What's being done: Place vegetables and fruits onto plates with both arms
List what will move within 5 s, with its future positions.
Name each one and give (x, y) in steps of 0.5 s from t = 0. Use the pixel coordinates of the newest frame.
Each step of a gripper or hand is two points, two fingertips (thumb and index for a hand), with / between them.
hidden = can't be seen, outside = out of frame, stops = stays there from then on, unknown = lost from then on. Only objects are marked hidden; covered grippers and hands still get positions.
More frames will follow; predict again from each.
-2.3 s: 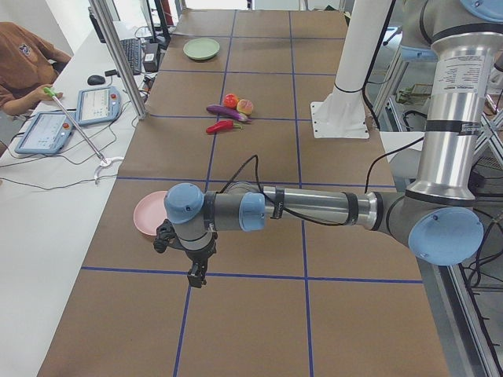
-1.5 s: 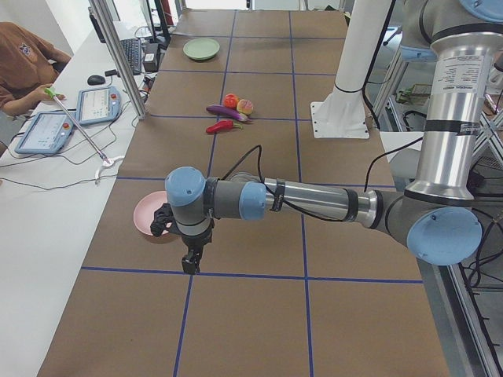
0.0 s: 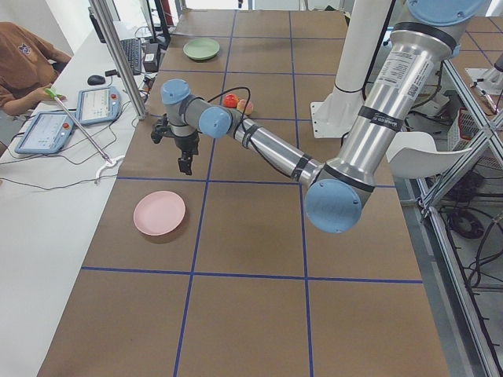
red chili pepper: hidden hidden (222, 126) (221, 125) (220, 123) (218, 122) (205, 122) (188, 122) (166, 149) (144, 179) (144, 193)
robot's left gripper: (190, 173)/(196, 155) (212, 139)/(213, 124) (221, 128)/(219, 115) (221, 132)/(220, 119) (223, 134)/(222, 125) (221, 129)/(221, 124) (211, 120)/(210, 114) (189, 127)/(190, 121) (162, 156)/(164, 151) (145, 187)/(148, 182) (144, 208)/(147, 203)
robot's right gripper: (239, 10)/(241, 5) (239, 11)/(240, 6) (239, 12)/(240, 7) (238, 13)/(239, 8) (238, 13)/(239, 8) (238, 13)/(239, 8) (233, 13)/(235, 9) (222, 28)/(224, 23) (213, 53)/(218, 47) (210, 75)/(217, 67) (213, 86)/(220, 77)

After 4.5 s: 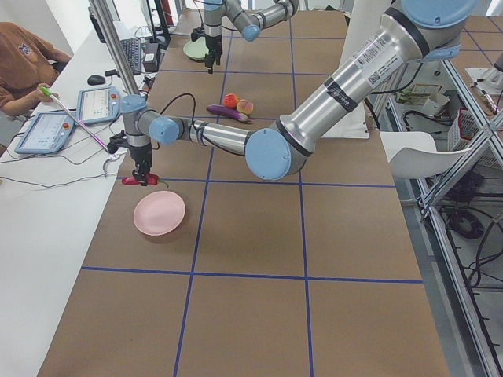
red chili pepper: (143, 180) (144, 194) (145, 207) (146, 216) stops
red pomegranate: (230, 101) (230, 101) (230, 101) (230, 101) (230, 101) (230, 101) (230, 101) (229, 97) (224, 82) (218, 65) (212, 47)
robot's left gripper: (144, 188)/(147, 182) (144, 209)/(147, 204) (143, 215)/(149, 207) (138, 215)/(147, 202) (135, 208)/(145, 195) (141, 197)/(150, 184) (145, 191)/(154, 177) (147, 182)/(156, 168) (158, 156)/(165, 142) (194, 120)/(197, 107) (209, 109)/(212, 96)
robot's right gripper: (210, 75)/(217, 67) (213, 86)/(220, 77) (220, 95)/(226, 85) (225, 101)/(231, 90) (227, 103)/(232, 92) (226, 104)/(231, 94) (226, 105)/(231, 95) (227, 105)/(231, 97) (222, 89)/(226, 83) (212, 59)/(217, 54) (206, 39)/(209, 33)

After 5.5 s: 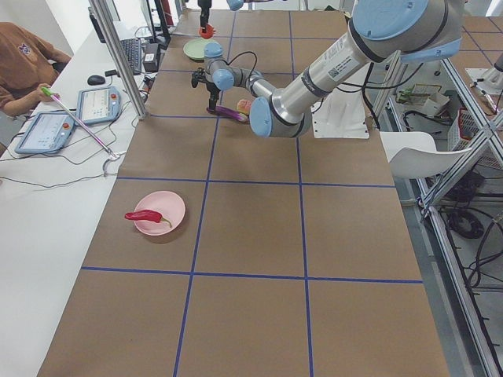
purple eggplant: (227, 112) (226, 112) (224, 111) (215, 112) (191, 115) (168, 118) (156, 142) (147, 175) (148, 197) (156, 203) (156, 201)
red pomegranate: (206, 31) (204, 31) (202, 31) (201, 33) (202, 39) (203, 45) (205, 47) (208, 48) stops
robot's left gripper: (214, 113)/(217, 100) (219, 116)/(223, 104) (221, 116)/(223, 108) (213, 112)/(214, 106) (191, 112)/(193, 106) (163, 117)/(166, 112) (136, 139)/(140, 134) (129, 181)/(134, 175) (141, 198)/(145, 193) (144, 203)/(152, 194) (132, 188)/(144, 175)
robot's right gripper: (204, 34)/(206, 27) (203, 32)/(204, 25) (200, 33)/(202, 26) (198, 34)/(200, 27) (198, 38)/(199, 31) (201, 46)/(202, 38) (201, 47)/(203, 39) (203, 43)/(208, 37) (209, 50)/(216, 44) (218, 60)/(225, 54) (231, 81)/(237, 73)

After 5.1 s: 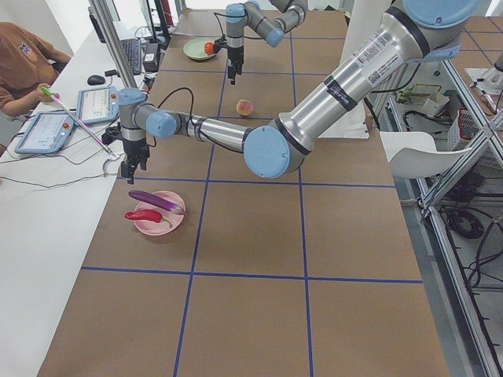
yellow-pink peach: (244, 108) (244, 108) (244, 108) (244, 108) (242, 104) (232, 88) (223, 72) (212, 41) (202, 15) (201, 21) (203, 28)
hand on the right: outside outside (57, 48)/(61, 47) (26, 37)/(27, 31) (3, 28)/(2, 20) (4, 29)/(2, 21) (4, 30)/(2, 22) (4, 29)/(2, 22) (9, 32)/(8, 25) (62, 64)/(68, 63) outside
robot's left gripper: (132, 184)/(144, 171) (132, 165)/(146, 152) (133, 163)/(147, 150) (132, 164)/(146, 150) (132, 164)/(146, 150) (132, 163)/(147, 149) (138, 161)/(152, 147) (157, 167)/(171, 152) (167, 182)/(180, 165) (169, 195)/(184, 177) (168, 197)/(184, 179)
robot's right gripper: (232, 84)/(238, 75) (236, 100)/(242, 89) (238, 107)/(243, 97) (240, 111)/(244, 100) (241, 113)/(245, 102) (238, 109)/(242, 101) (218, 77)/(223, 69) (203, 38)/(205, 31) (201, 19)/(201, 12) (202, 27)/(200, 20) (205, 42)/(203, 36)

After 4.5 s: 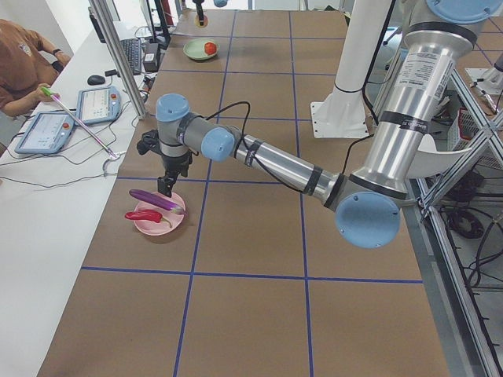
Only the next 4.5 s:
yellow-pink peach: (201, 21) (203, 28) (204, 35) (206, 42) stops
robot's left gripper: (169, 195)/(184, 177) (168, 197)/(184, 179) (167, 197)/(183, 179) (166, 199)/(182, 180) (175, 216)/(193, 196) (193, 256)/(209, 231) (211, 279)/(223, 251) (217, 287)/(229, 259) stops
robot's right gripper: (202, 27)/(200, 21) (206, 43)/(203, 36) (203, 38)/(201, 30) (207, 10)/(207, 3) outside (243, 1)/outside (247, 2)/outside (250, 4)/outside stops

